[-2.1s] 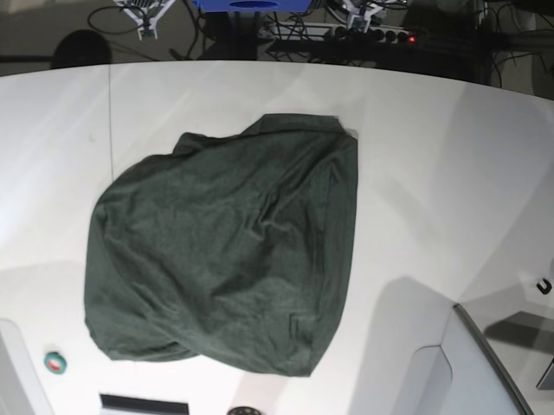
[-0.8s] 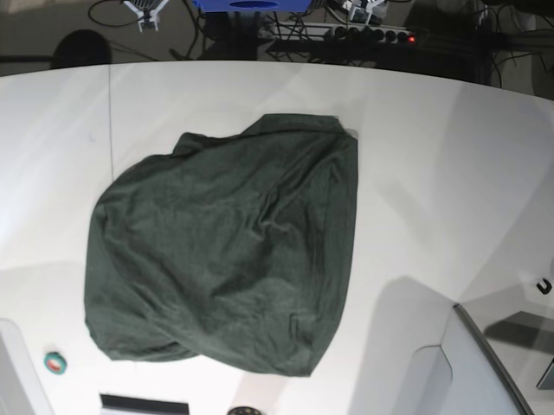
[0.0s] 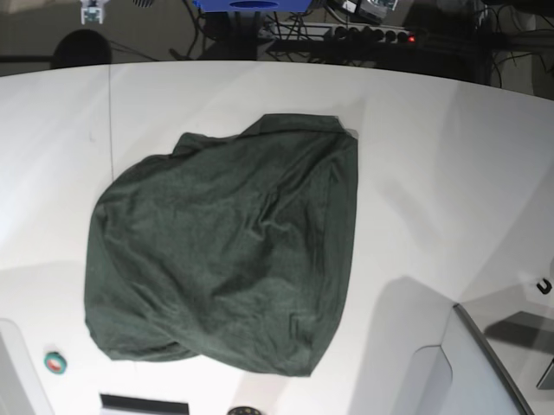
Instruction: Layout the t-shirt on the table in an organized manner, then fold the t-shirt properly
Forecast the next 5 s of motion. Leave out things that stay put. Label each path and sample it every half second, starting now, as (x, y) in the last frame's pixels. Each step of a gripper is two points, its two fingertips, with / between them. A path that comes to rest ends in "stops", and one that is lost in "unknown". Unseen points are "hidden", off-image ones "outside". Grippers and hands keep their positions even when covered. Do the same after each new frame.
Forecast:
robot's left gripper: outside (408, 81)/(408, 81) (379, 141)/(378, 141) (372, 144)/(369, 144) (381, 139)/(350, 145) (367, 158)/(346, 163) (357, 167)/(357, 167) (386, 156)/(372, 161) (374, 144)/(353, 153) (374, 150)/(354, 160) (344, 147)/(324, 156)
robot's right gripper: outside (120, 57)/(120, 57) (155, 88)/(154, 88) (176, 88)/(135, 92) (176, 92)/(135, 96) (172, 92)/(131, 97) (172, 94)/(131, 99) (172, 97)/(131, 102) (172, 97)/(131, 101) (173, 90)/(133, 94) (173, 93)/(133, 97)

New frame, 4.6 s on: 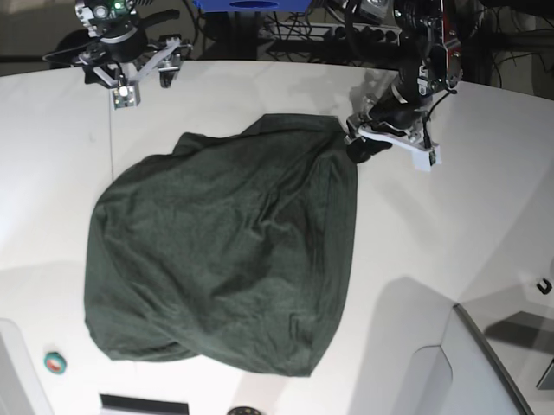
dark green t-shirt: (229, 249) (228, 251) (228, 252) (229, 257) (230, 263) (230, 264) (231, 260) (237, 237) (239, 233) (245, 242) (249, 235)
robot's left gripper: (373, 148)/(353, 158) (343, 149)/(329, 155) (340, 177)/(338, 178) (352, 229)/(351, 230) (392, 240)/(391, 241) (392, 239)/(391, 240) (392, 239)/(391, 240) (400, 237)/(399, 237) (406, 182)/(405, 183) (442, 202)/(441, 202) (435, 182)/(434, 183)
robot's right gripper: (173, 89)/(133, 94) (173, 93)/(133, 97) (173, 94)/(132, 99) (244, 86)/(207, 105) (251, 122)/(215, 138) (257, 152)/(228, 165) (255, 159)/(254, 160) (215, 109)/(214, 110) (222, 91)/(220, 92) (113, 131)/(111, 131) (92, 135)/(90, 135)

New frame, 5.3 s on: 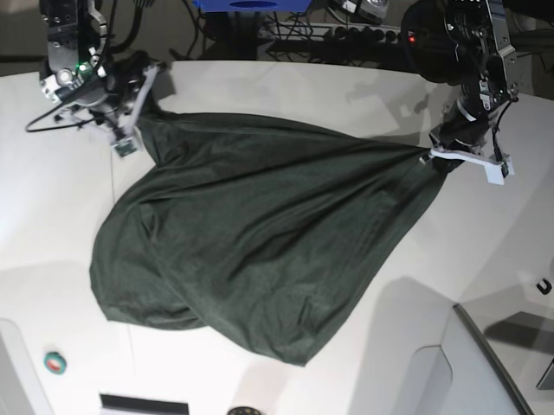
dark green t-shirt: (252, 224) (248, 219) (248, 220) (231, 247) (219, 266) (212, 255) (195, 327) (184, 325) (198, 239) (198, 235) (198, 232)
robot's left gripper: (440, 168)/(439, 169) (441, 169)/(440, 170) (443, 177)/(442, 178) (448, 229)/(447, 230) (422, 331)/(420, 332) (418, 268)/(417, 269) (386, 399)/(384, 400) (377, 406)/(376, 406) (427, 186)/(425, 186) (429, 172)/(427, 172) (429, 168)/(428, 168)
robot's right gripper: (141, 110)/(139, 111) (125, 171)/(96, 179) (177, 134)/(150, 146) (143, 146)/(140, 147) (53, 251)/(50, 252) (50, 186)/(48, 188) (28, 356)/(26, 357) outside (101, 140)/(100, 141) (98, 141)/(75, 157) (105, 245)/(79, 258)

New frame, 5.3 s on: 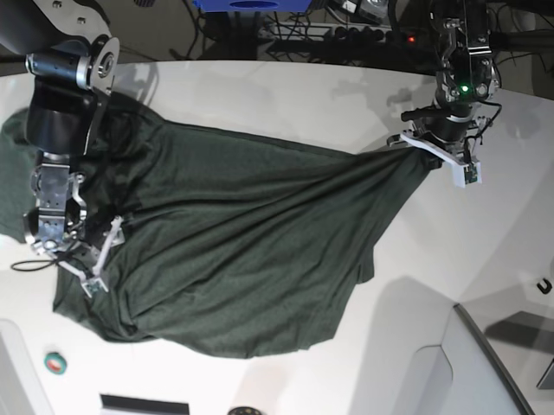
dark green t-shirt: (198, 230) (198, 229) (199, 225) (199, 225) (199, 225) (199, 227) (220, 209) (220, 209) (220, 208) (220, 204) (222, 201)
robot's left gripper: (429, 165)/(427, 165) (428, 159)/(426, 160) (429, 156)/(427, 157) (429, 157)/(427, 157) (429, 157)/(427, 157) (432, 161)/(431, 162) (466, 155)/(465, 155) (472, 161)/(470, 161) (470, 154)/(469, 154) (469, 145)/(467, 145) (468, 145)/(467, 145)
robot's right gripper: (121, 245)/(95, 254) (111, 244)/(109, 245) (75, 227)/(74, 227) (82, 224)/(65, 228) (75, 217)/(75, 217) (41, 213)/(39, 214) (62, 187)/(40, 191) (84, 172)/(77, 174) (67, 171)/(61, 173) (36, 177)/(29, 178) (65, 185)/(61, 185)

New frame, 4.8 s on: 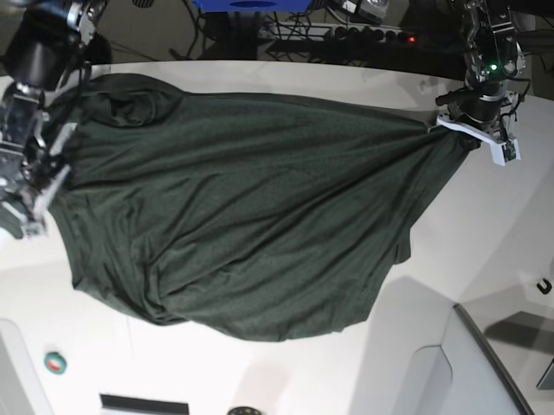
dark green t-shirt: (222, 201) (222, 201) (221, 201) (221, 201) (219, 201) (218, 201) (216, 201) (212, 210) (211, 210) (214, 200) (215, 199)
robot's left gripper: (468, 145)/(467, 146) (468, 141)/(467, 141) (467, 139)/(466, 140) (463, 138)/(456, 140) (477, 126)/(438, 140) (428, 191)/(428, 191) (424, 209)/(424, 209) (379, 224)/(379, 224) (382, 221)/(381, 221) (409, 215)/(409, 215) (405, 193)/(405, 193)
robot's right gripper: (50, 193)/(43, 194) (62, 190)/(62, 190) (48, 183)/(48, 183) (93, 158)/(76, 164) (98, 137)/(82, 142) (95, 136)/(79, 142) (85, 158)/(69, 162) (105, 189)/(90, 193) (79, 223)/(65, 225) (55, 219)/(40, 223) (105, 320)/(80, 327)

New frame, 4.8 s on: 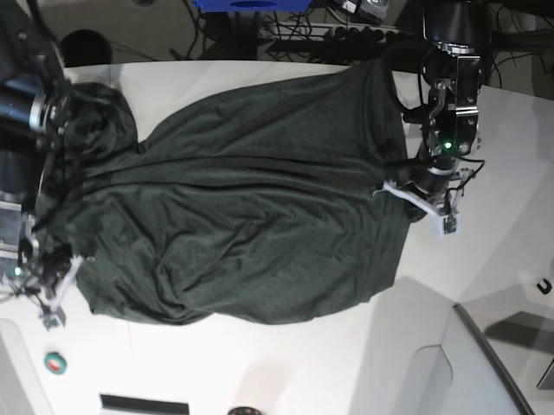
dark green t-shirt: (215, 199) (216, 199) (216, 199) (221, 188) (222, 183) (222, 183) (220, 183) (216, 184) (230, 181) stops
robot's left gripper: (410, 213)/(409, 213) (374, 163)/(374, 163) (352, 145)/(352, 145) (395, 168)/(394, 168) (398, 173)/(398, 173) (396, 135)/(396, 135) (396, 140)/(396, 140) (392, 148)/(392, 148) stops
robot's right gripper: (78, 283)/(63, 287) (122, 298)/(88, 308) (90, 236)/(89, 237) (86, 179)/(86, 179) (81, 224)/(77, 225) (103, 259)/(80, 265) (93, 256)/(91, 257) (72, 275)/(70, 276) (140, 157)/(139, 158) (147, 207)/(118, 224) (176, 252)/(159, 259)

